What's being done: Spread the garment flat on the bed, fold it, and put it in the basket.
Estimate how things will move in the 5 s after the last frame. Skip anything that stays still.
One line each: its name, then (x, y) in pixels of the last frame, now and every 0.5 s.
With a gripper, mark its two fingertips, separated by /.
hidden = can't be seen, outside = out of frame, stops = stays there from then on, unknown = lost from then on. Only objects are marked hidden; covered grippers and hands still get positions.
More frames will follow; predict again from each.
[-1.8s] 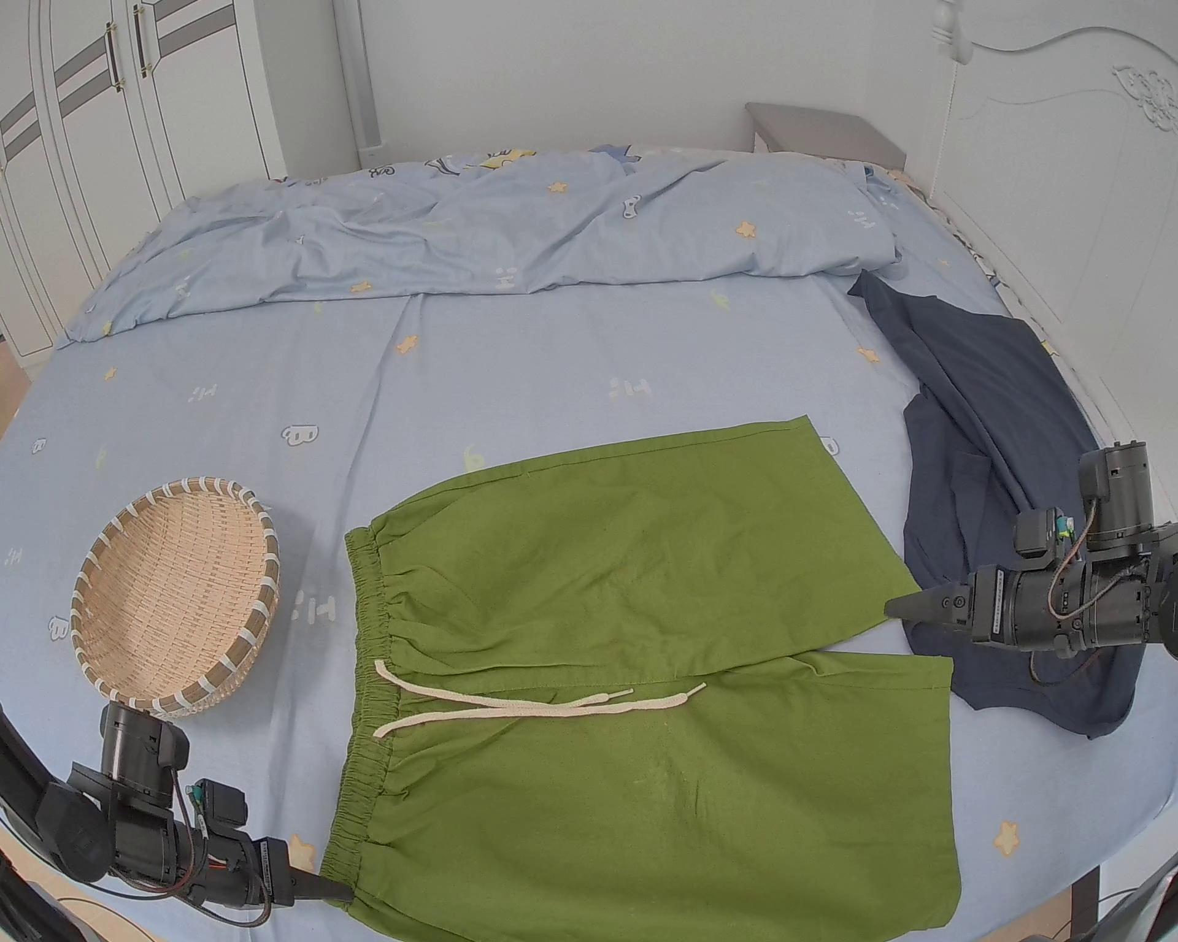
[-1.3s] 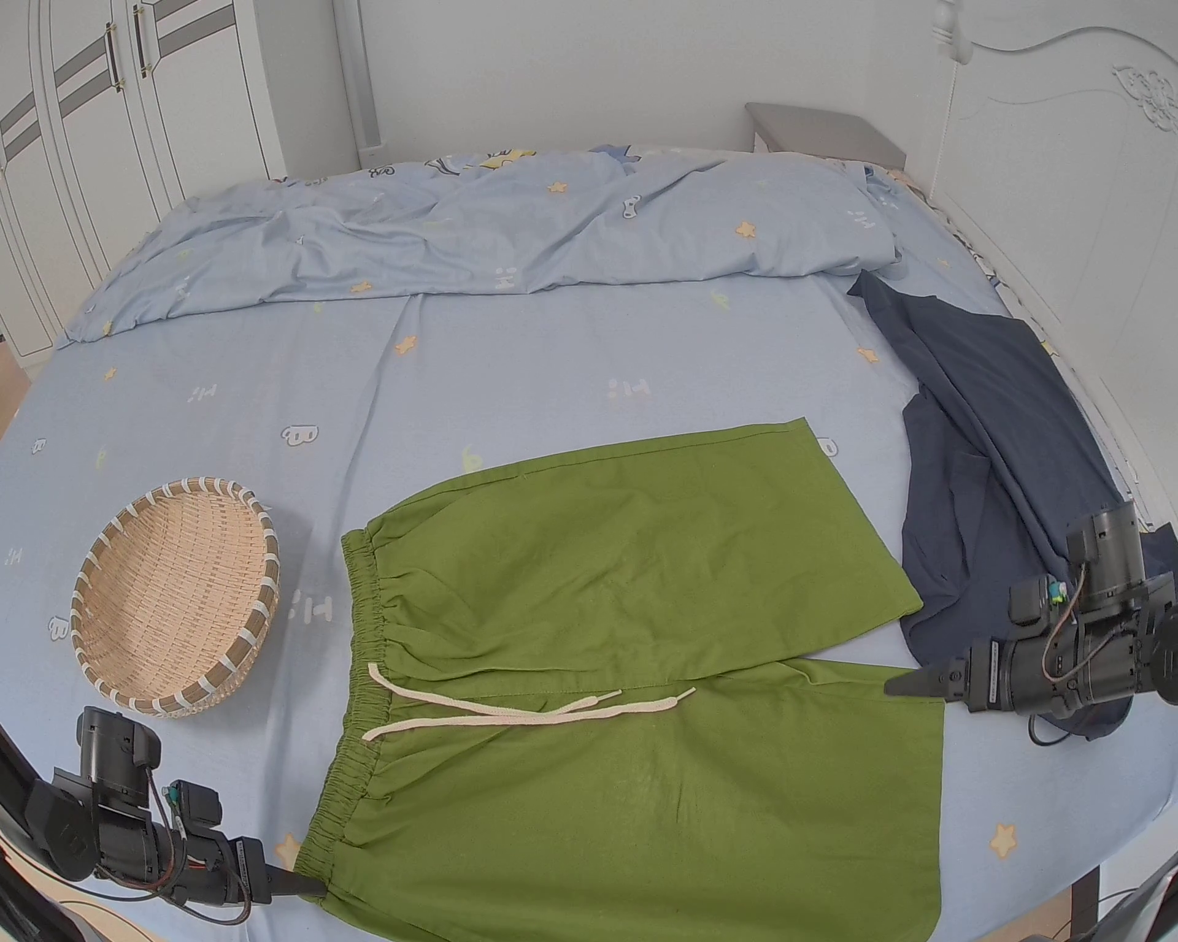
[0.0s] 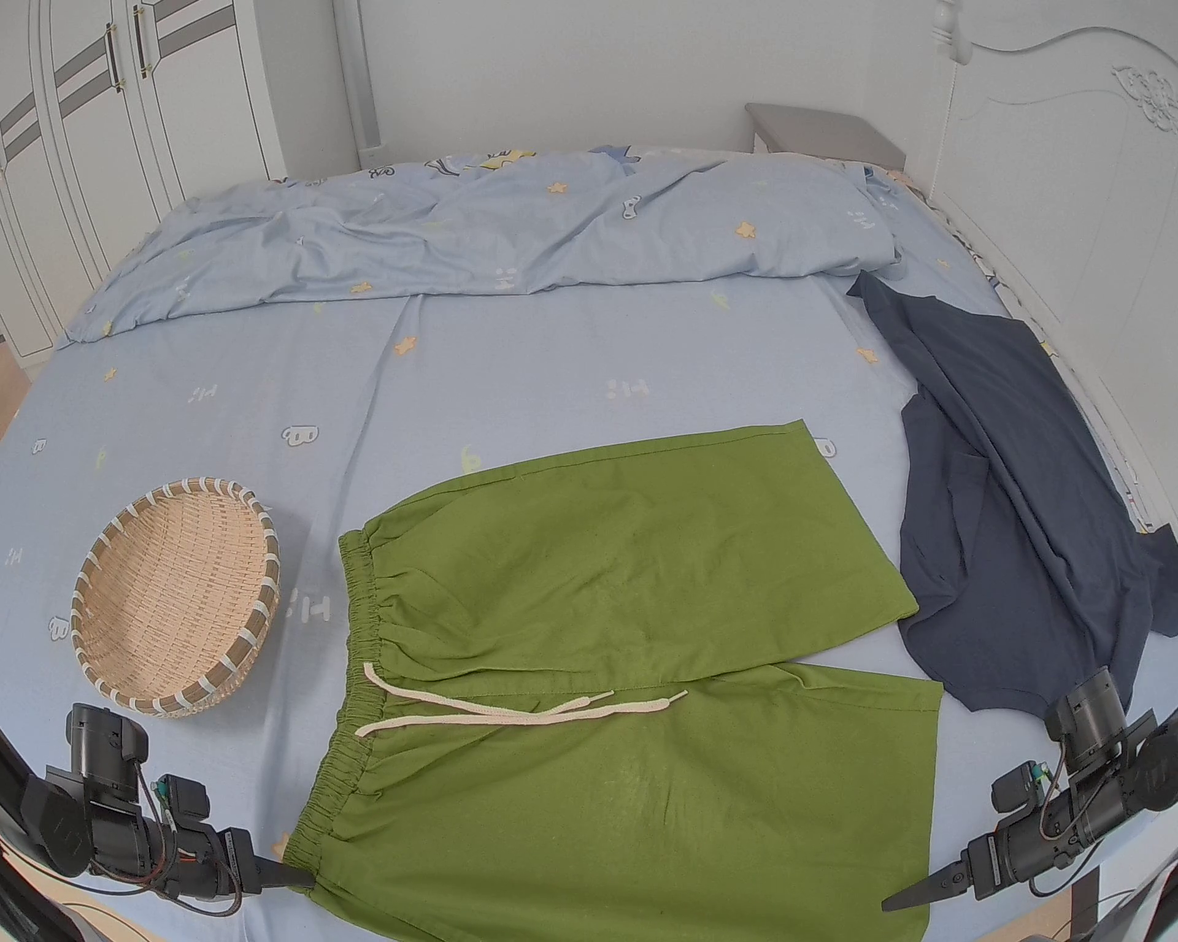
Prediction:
green drawstring shorts: (639, 710) (639, 710) (639, 710) (639, 710) (639, 710) (639, 703) (639, 672) (641, 609) (647, 576) (642, 555) (641, 549)
robot's left gripper: (298, 872)/(303, 871) (300, 863)/(305, 861) (300, 859)/(305, 857) (299, 858)/(305, 857) (298, 864)/(304, 862) (299, 876)/(305, 874) (285, 787)/(291, 783) (286, 646)/(291, 639) (300, 575)/(306, 567) (299, 536)/(305, 528) (308, 533)/(314, 525)
robot's right gripper: (880, 907)/(931, 889) (861, 941)/(911, 914) outside/(891, 938) outside outside (921, 938)/(925, 936) (940, 815)/(943, 814) (943, 593)/(946, 594) (906, 444)/(910, 446) (876, 402)/(881, 405) (858, 392)/(862, 394)

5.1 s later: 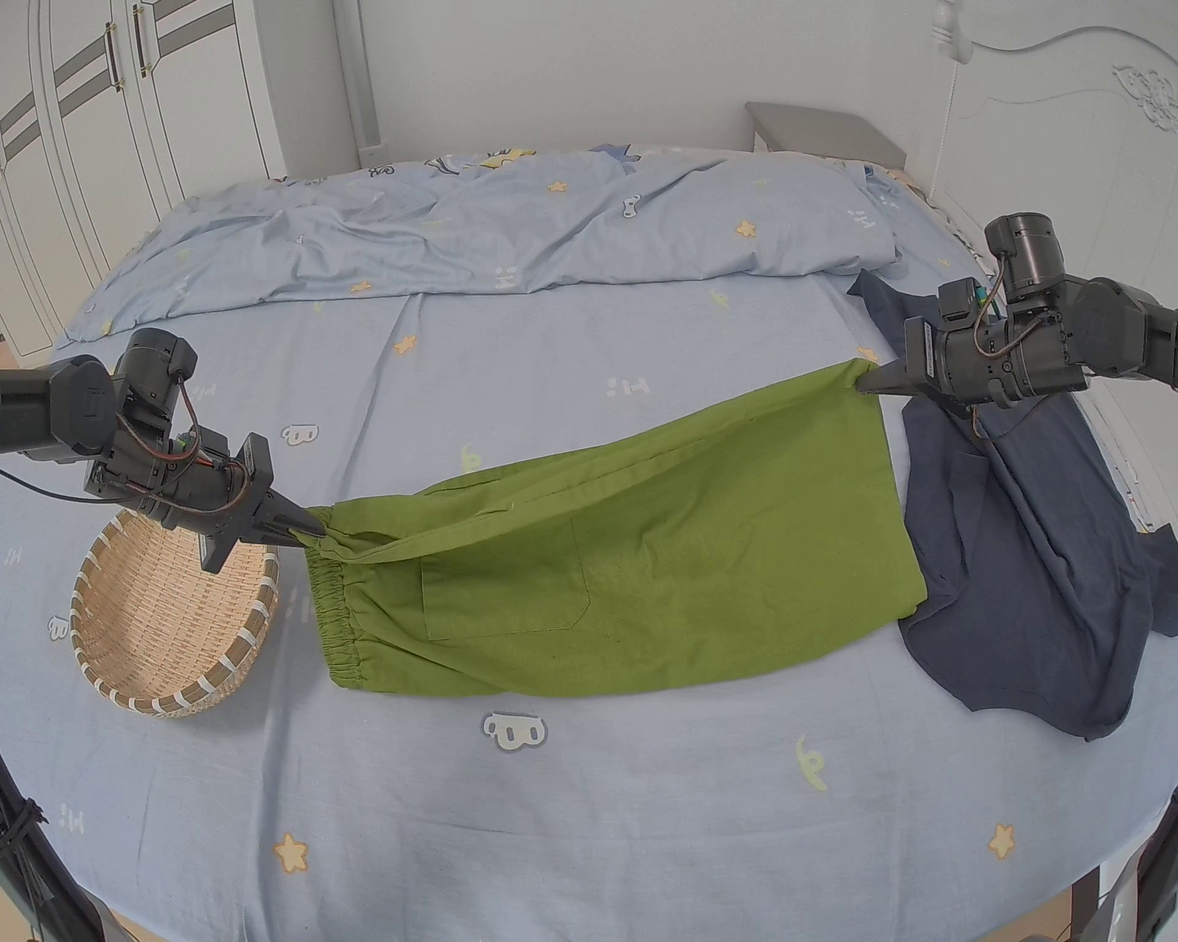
green drawstring shorts: (640, 548) (637, 552) (629, 558) (617, 559) stops
robot's left gripper: (309, 532)/(315, 524) (315, 525)/(320, 517) (317, 535)/(333, 511) (314, 555)/(367, 483) (316, 579)/(373, 508) (324, 650)/(388, 595) (340, 638)/(400, 589) (340, 640)/(398, 594) (350, 623)/(399, 577) (372, 616)/(389, 597) (374, 602)/(380, 595)
robot's right gripper: (854, 388)/(858, 390) (845, 400)/(849, 402) (834, 417)/(839, 419) (801, 436)/(857, 460) (823, 504)/(880, 530) (854, 501)/(908, 531) (862, 500)/(917, 530) stops

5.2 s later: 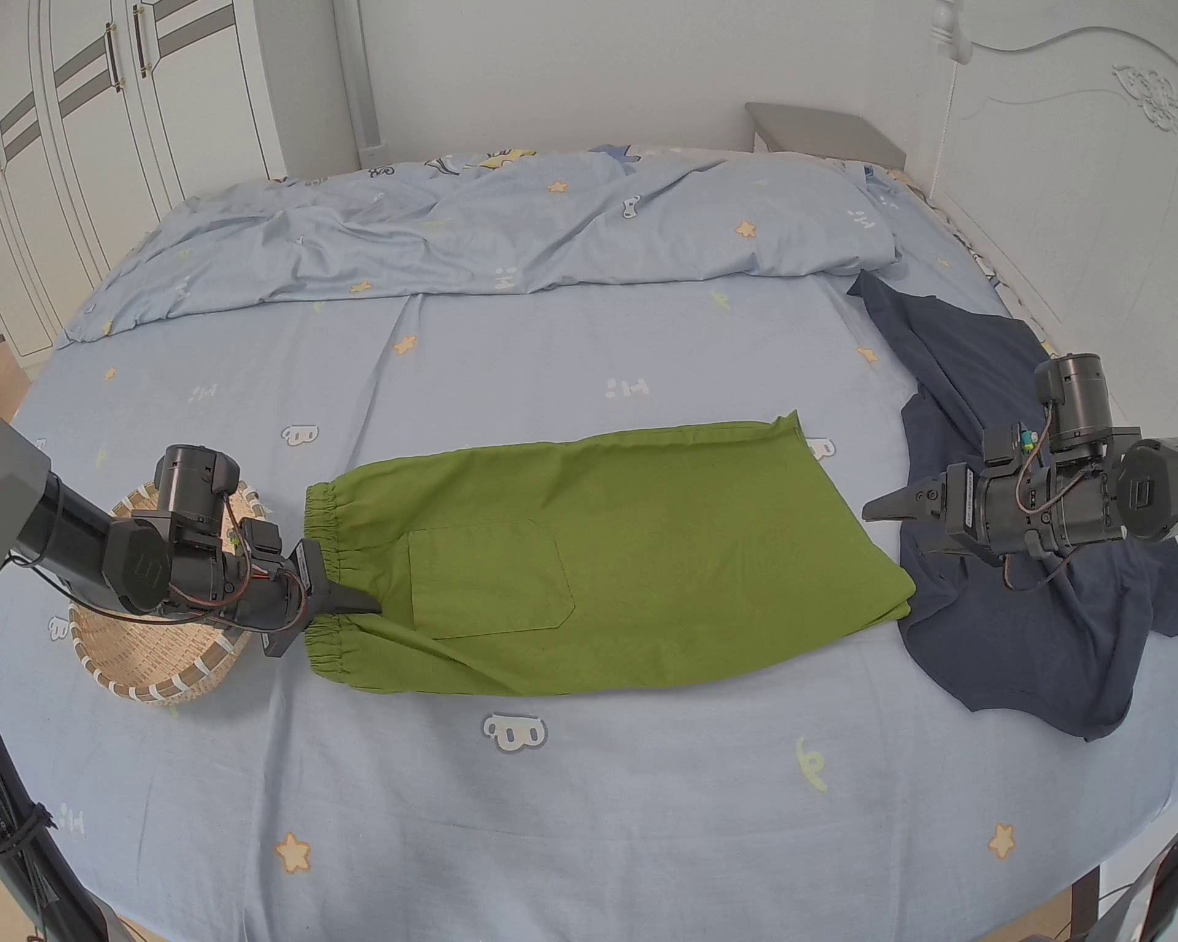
green drawstring shorts: (604, 561) (571, 565) (572, 567) (572, 567) (576, 590) (580, 613) (583, 679) (587, 772) (585, 797) (565, 789) (510, 776)
robot's left gripper: (363, 610)/(371, 602) (326, 592)/(334, 585) (329, 595)/(336, 588) (329, 594)/(336, 587) (328, 593)/(336, 586) (330, 597)/(337, 590) (316, 699)/(324, 695) (306, 798)/(314, 796) (307, 806)/(316, 805) (285, 781)/(294, 780) (210, 733)/(220, 735)
robot's right gripper: (860, 516)/(915, 544) (836, 558)/(890, 582) (828, 578)/(871, 610) (826, 587)/(858, 629) (833, 597)/(844, 614) (855, 615)/(859, 620) (891, 734)/(894, 738) (889, 866)/(892, 865) (880, 881)/(902, 873) (917, 789)/(950, 788) (955, 720)/(995, 714)

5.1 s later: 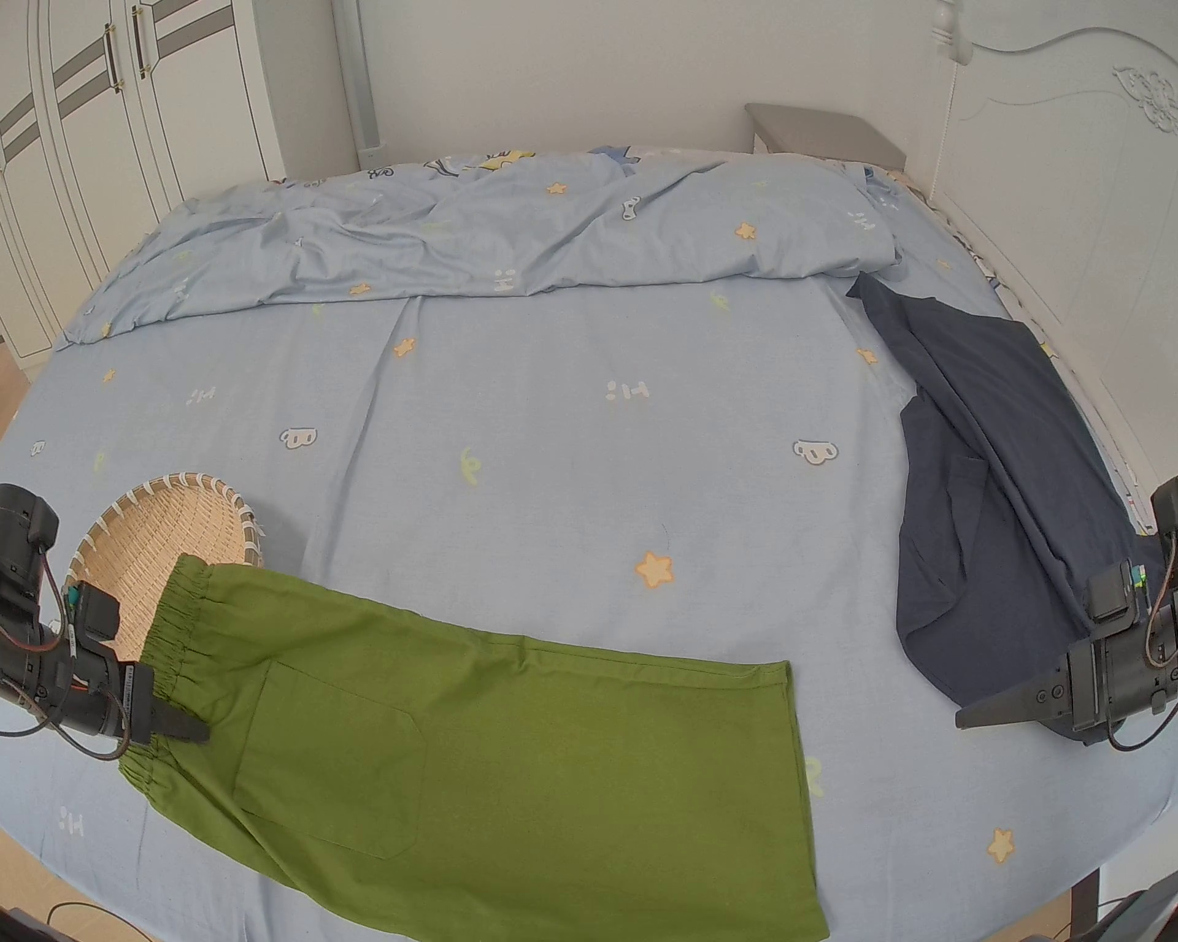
green drawstring shorts: (497, 773) (491, 769) (536, 763) (574, 768) (602, 789) (630, 810) stops
robot's left gripper: (192, 722)/(201, 723) (194, 707)/(205, 708) (300, 679)/(316, 682) (518, 735)/(541, 740) (627, 786)/(650, 791) (634, 787)/(780, 810) (573, 726)/(710, 695) (442, 754)/(525, 739) (447, 796)/(523, 785) (461, 774)/(535, 753) (468, 789)/(543, 770)
robot's right gripper: (956, 721)/(996, 714) (958, 723)/(997, 714) (956, 723)/(997, 715) (953, 728)/(993, 720) (951, 728)/(992, 720) (947, 732)/(989, 724) (925, 758)/(968, 740) (779, 849)/(838, 793) outside/(725, 877) outside/(742, 910) outside/(757, 915)

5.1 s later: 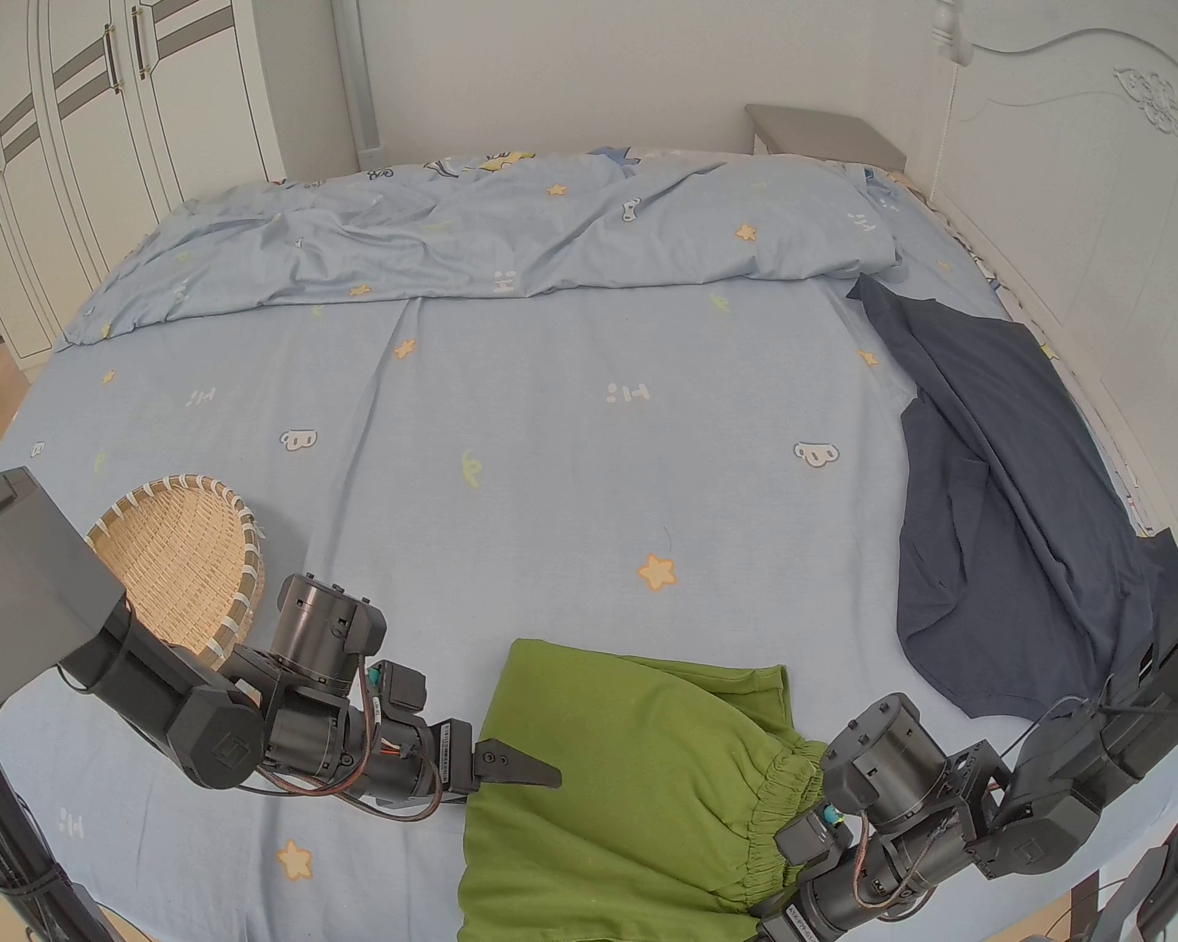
green drawstring shorts: (639, 811) (644, 813) (641, 807) (610, 780) (541, 732) (473, 684) (471, 642) (468, 600) (421, 518) (377, 506) (354, 557)
round wicker basket: (164, 589) (164, 589) (164, 589) (168, 591) (178, 596) (188, 602) (236, 612) (284, 622) (304, 626) stops
robot's left gripper: (476, 788)/(551, 772) (519, 808)/(596, 795) (565, 821)/(574, 819) (541, 806)/(548, 804) (471, 692)/(480, 690) (435, 642)/(444, 641) (449, 661)/(458, 660) (465, 584)/(474, 584) (407, 446)/(415, 446) (267, 357)/(274, 354) (232, 513)/(238, 510)
robot's right gripper: outside/(758, 913) outside/(768, 910) outside/(762, 902) (734, 810)/(799, 782) (807, 665)/(865, 670) (825, 643)/(881, 652) (829, 637)/(885, 646) (841, 626)/(895, 634) (847, 619)/(900, 627) (855, 610)/(906, 619) (857, 615)/(907, 623)

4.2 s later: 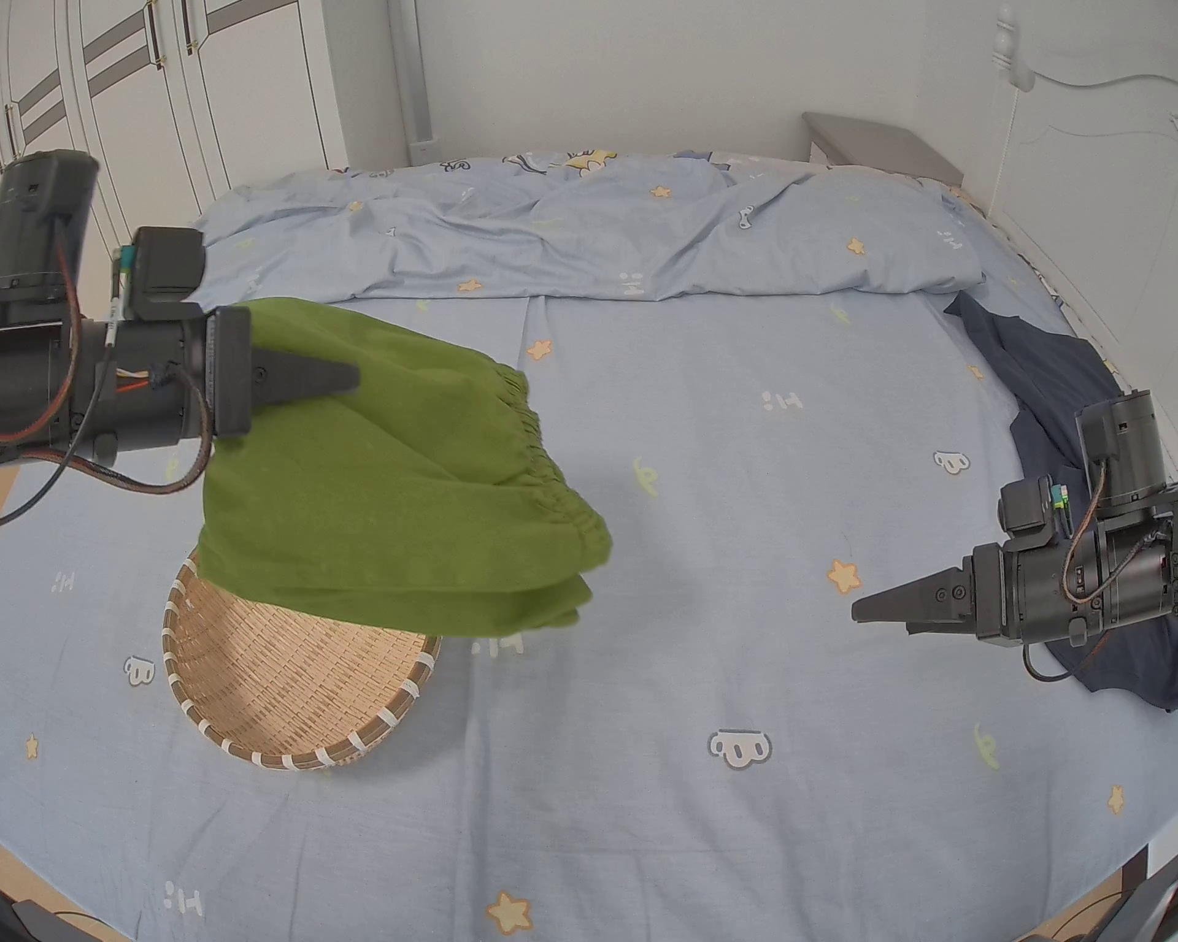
green drawstring shorts: (390, 475) (367, 526) (345, 578) (322, 629) stops
robot's left gripper: (341, 364)/(348, 363) (248, 403)/(255, 400) (226, 574)/(232, 569) (259, 627)/(265, 623) (255, 648)/(301, 619) (183, 657)/(256, 610) (101, 657)/(166, 623) (73, 771)/(121, 800) (69, 792)/(137, 841) (54, 786)/(136, 836) (62, 791)/(150, 848)
robot's right gripper: (851, 614)/(903, 623) (856, 609)/(907, 619) (854, 622)/(904, 628) (849, 632)/(900, 634) (848, 634)/(899, 636) (851, 632)/(901, 634) (981, 681)/(1005, 653) (1083, 836)/(1097, 763) (1069, 867)/(1102, 801) (1099, 803)/(1163, 755) (1125, 774)/outside

